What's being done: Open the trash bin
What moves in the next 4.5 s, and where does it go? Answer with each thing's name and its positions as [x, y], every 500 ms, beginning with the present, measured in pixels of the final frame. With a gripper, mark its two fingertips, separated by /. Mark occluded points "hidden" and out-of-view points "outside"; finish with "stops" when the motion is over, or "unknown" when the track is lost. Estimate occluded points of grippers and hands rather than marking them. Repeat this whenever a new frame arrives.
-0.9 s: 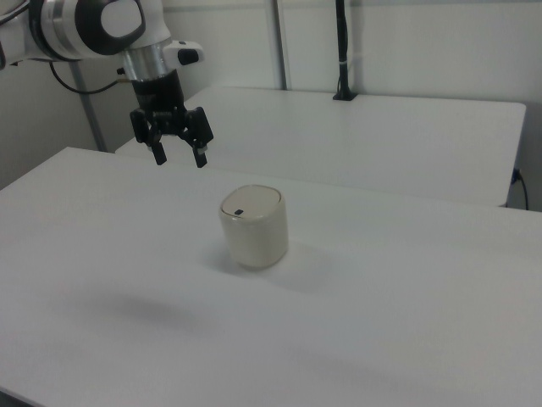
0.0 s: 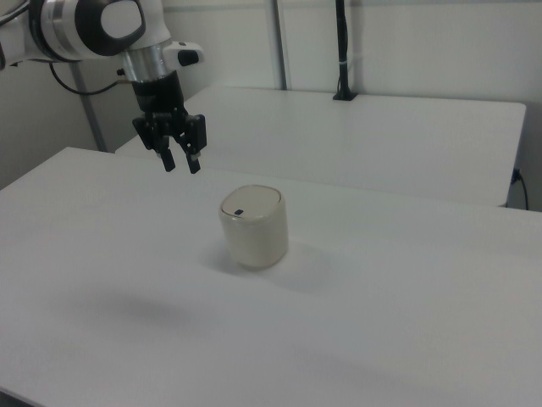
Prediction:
cream trash bin lid: [252, 202] [252, 202] [252, 202] [252, 202] [252, 202] [252, 203] [254, 191] [257, 180] [258, 172] [258, 172]
gripper: [198, 171]/[173, 169] [193, 173]/[193, 173] [224, 181]/[224, 181] [241, 201]/[240, 201] [246, 211]/[245, 210] [246, 211]/[245, 211] [241, 195]/[240, 195] [206, 167]/[203, 166] [196, 171]/[180, 169] [205, 164]/[170, 160]

